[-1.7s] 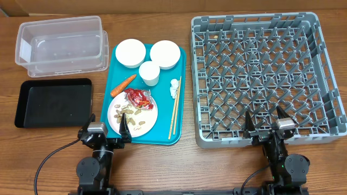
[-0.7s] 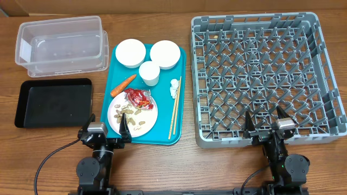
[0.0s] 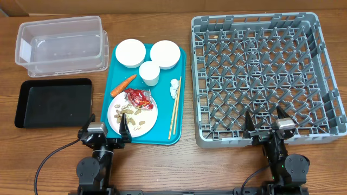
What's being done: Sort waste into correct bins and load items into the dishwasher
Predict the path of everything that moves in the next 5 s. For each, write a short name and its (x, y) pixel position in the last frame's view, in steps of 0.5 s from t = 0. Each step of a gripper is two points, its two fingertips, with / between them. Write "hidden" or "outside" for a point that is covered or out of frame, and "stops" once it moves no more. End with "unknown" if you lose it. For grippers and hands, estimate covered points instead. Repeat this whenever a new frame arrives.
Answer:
robot's left gripper: (95, 115)/(123, 114) (95, 115)/(123, 114) (95, 115)/(123, 114) (95, 115)/(123, 114) (95, 116)/(123, 115) (91, 115)/(120, 113) (86, 107)/(117, 103) (85, 107)/(117, 103) (97, 92)/(125, 86) (125, 98)/(151, 93) (136, 96)/(155, 93)
robot's right gripper: (247, 111)/(277, 107) (247, 111)/(277, 107) (247, 111)/(277, 107) (248, 111)/(277, 107) (246, 112)/(274, 108) (250, 101)/(278, 98) (248, 95)/(277, 94) (240, 99)/(266, 95) (251, 100)/(278, 106) (250, 102)/(278, 108) (250, 102)/(278, 108)

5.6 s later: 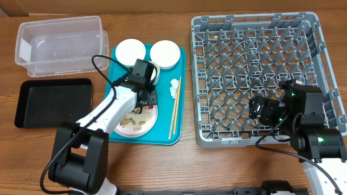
red crumpled wrapper: (139, 99) (139, 98) (137, 96) hidden hidden hidden (86, 55) stops
robot's left gripper: (141, 100)/(151, 98) (143, 97)/(143, 97) (140, 90)/(140, 90) (123, 73)/(123, 73) (82, 36)/(82, 36) (81, 45)/(95, 40) (154, 64)/(169, 65) (170, 81)/(183, 82) (170, 85)/(182, 85) (169, 85)/(179, 86) (171, 87)/(176, 87)

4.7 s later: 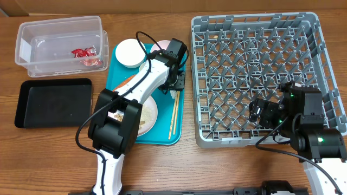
crumpled white tissue: (174, 88) (173, 90) (169, 76) hidden hidden hidden (63, 61) stops
white cup: (150, 73) (150, 73) (150, 73) (150, 73) (150, 73) (150, 73) (150, 73) (151, 73) (152, 72) (160, 70) (197, 62)
robot's left gripper: (169, 86)/(179, 86) (173, 88)/(173, 88) (168, 69)/(169, 69) (95, 41)/(96, 41) (72, 46)/(80, 41) (77, 55)/(91, 48) (131, 63)/(145, 61) (136, 68)/(149, 66) (141, 76)/(147, 76) (150, 66)/(150, 66) (193, 61)/(193, 61)
robot's right gripper: (250, 105)/(278, 112) (250, 105)/(278, 112) (250, 106)/(278, 112) (250, 106)/(278, 112) (250, 106)/(278, 113) (250, 106)/(278, 113) (250, 106)/(278, 113) (250, 107)/(278, 114) (250, 107)/(278, 114) (252, 106)/(279, 113) (222, 87)/(238, 73)

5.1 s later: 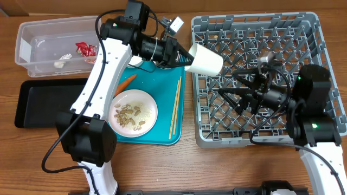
white cup: (204, 60) (213, 64) (218, 66) (219, 67) (219, 69) (218, 72) (251, 74) (300, 88) (310, 107) (305, 109) (305, 109)
robot's left gripper: (196, 61)/(196, 61) (204, 65)/(205, 65) (211, 69)/(211, 69) (211, 69)/(211, 69) (211, 69)/(211, 69) (200, 73)/(209, 70) (130, 64)/(145, 60) (111, 62)/(129, 58) stops
robot's right gripper: (219, 91)/(231, 74) (218, 94)/(226, 74) (219, 84)/(231, 66) (219, 86)/(228, 64) (221, 82)/(227, 68) (221, 81)/(227, 70) (250, 73)/(263, 74) (310, 95)/(325, 105) (309, 104)/(324, 114) (300, 96)/(324, 114) (293, 94)/(311, 110)

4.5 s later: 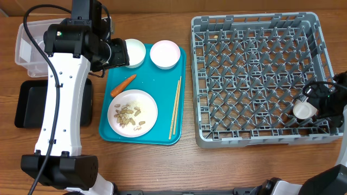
pale pink bowl: (165, 54) (165, 54) (165, 54) (165, 54) (165, 54) (167, 45) (179, 35) (247, 17) (262, 42) (256, 52) (246, 57)
robot's left gripper: (111, 63)/(128, 59) (111, 63)/(129, 58) (147, 47)/(164, 48) (163, 62)/(176, 64) (165, 63)/(176, 66) (170, 64)/(170, 64) (192, 29)/(192, 29) (250, 19)/(250, 19) (262, 38)/(262, 38) (256, 49)/(256, 49) (225, 43)/(237, 35)
robot's right gripper: (300, 96)/(324, 114) (293, 94)/(311, 110) (254, 91)/(274, 98) (253, 93)/(274, 99) (253, 94)/(274, 99) (253, 94)/(275, 100) (256, 95)/(278, 101) (279, 103)/(306, 116) (281, 103)/(309, 117) stops

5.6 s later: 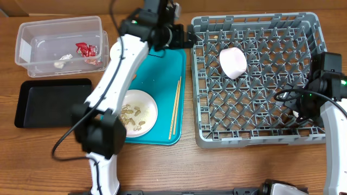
white bowl: (125, 54) (125, 54) (125, 54) (125, 54) (125, 56) (125, 61) (128, 54) (133, 33) (213, 9) (258, 19) (269, 28)
robot's left gripper: (169, 42)/(194, 38) (118, 45)/(146, 40) (122, 57)/(143, 55) (131, 62)/(141, 61) (137, 60)/(139, 60) (139, 59)/(139, 59) (138, 63)/(138, 63) (149, 26)/(149, 26) (226, 7)/(226, 7) (262, 23)/(262, 23) (289, 32)/(289, 32)
robot's right gripper: (281, 103)/(309, 117) (281, 102)/(310, 117) (280, 102)/(310, 117) (280, 102)/(310, 117) (280, 103)/(310, 117) (280, 103)/(310, 118) (280, 103)/(310, 118) (281, 103)/(309, 117) (283, 103)/(312, 118) (289, 105)/(318, 122) (308, 107)/(336, 131)

